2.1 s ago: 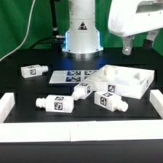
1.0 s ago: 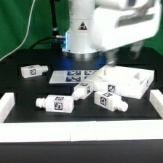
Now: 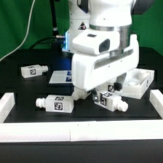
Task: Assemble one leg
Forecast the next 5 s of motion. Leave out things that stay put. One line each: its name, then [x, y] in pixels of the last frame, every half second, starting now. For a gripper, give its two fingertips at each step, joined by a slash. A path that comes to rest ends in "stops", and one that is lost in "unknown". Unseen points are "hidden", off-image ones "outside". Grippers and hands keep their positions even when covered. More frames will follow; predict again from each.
white table leg with tags: [110, 101] [110, 96] [109, 91] [84, 74] [57, 71] [53, 75] [41, 80] [34, 84] [33, 86] stops
gripper: [97, 97]/[114, 88] [103, 107]/[119, 98] [108, 104]/[115, 99] [86, 78]/[93, 74] [55, 75]/[63, 71] [45, 78]/[53, 74] [37, 82]/[46, 79] [31, 87]/[39, 84] [26, 89]/[39, 84] [31, 79]/[54, 74] [47, 77]/[72, 76]

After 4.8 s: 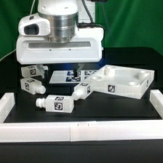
white table leg with tags: [83, 90] [83, 90] [83, 90] [83, 90] [79, 91] [61, 81] [62, 85] [63, 86] stops
gripper: [47, 77]/[72, 76] [49, 77]/[74, 77] [66, 84]/[90, 87] [70, 89]/[94, 92] [73, 90]/[84, 91] [57, 82]/[68, 82] [57, 82]/[67, 82] [52, 81]/[74, 82] [74, 68]/[95, 71] [86, 73]/[106, 76] [90, 75]/[105, 77]

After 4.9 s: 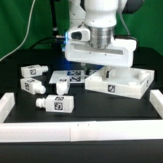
white square tabletop: [121, 81] [123, 79] [120, 81] [116, 82] [114, 86] [115, 91] [119, 96] [125, 105] [126, 107] stops
gripper: [88, 74]/[107, 77] [96, 75]/[99, 76] [90, 76]/[92, 76] [89, 76]/[91, 76] [80, 78]/[82, 78] [83, 88]/[85, 88] [83, 89]/[86, 89] [88, 107]/[90, 107] [87, 108]/[90, 108] [63, 85]/[90, 86] [53, 78]/[82, 78]

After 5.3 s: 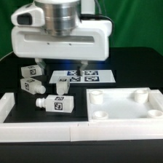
white table leg with tags: [34, 71] [34, 71] [34, 71] [34, 71] [34, 71] [34, 71] [34, 71] [34, 71] [35, 71] [38, 66] [44, 56]
gripper: [49, 73]/[77, 75] [40, 65]/[64, 68] [33, 61]/[52, 65] [27, 59]/[44, 63] [19, 60]/[31, 65] [20, 61]/[31, 68] [20, 62]/[30, 68] [22, 65]/[31, 72] [23, 66]/[30, 71] [25, 67]/[29, 70] [34, 49]/[39, 51]

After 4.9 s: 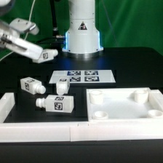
white table leg with tags: [44, 56] [52, 52] [67, 48] [80, 47] [109, 46] [143, 50] [149, 60] [149, 68] [156, 76] [158, 75] [153, 74]
gripper: [33, 53]/[37, 56] [33, 52]/[38, 54] [57, 37]/[64, 38] [81, 34]/[89, 34] [92, 30]/[103, 30] [144, 34]/[157, 34] [145, 38]/[159, 38] [143, 50]/[158, 50] [147, 57]/[162, 57] [156, 57]/outside [140, 52]/[156, 51]

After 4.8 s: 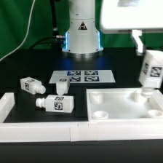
white table leg with tags: [152, 73] [153, 76] [157, 84] [160, 92] [159, 97] [156, 97] [154, 97] [154, 97] [154, 97] [155, 97] [156, 97]
gripper: [148, 54]/[162, 54] [144, 57]/[159, 56] [149, 69]/outside [153, 74]/outside [151, 79]/outside [149, 80]/outside [141, 80]/outside [137, 81]/outside [137, 82]/outside [145, 85]/outside [149, 86]/outside

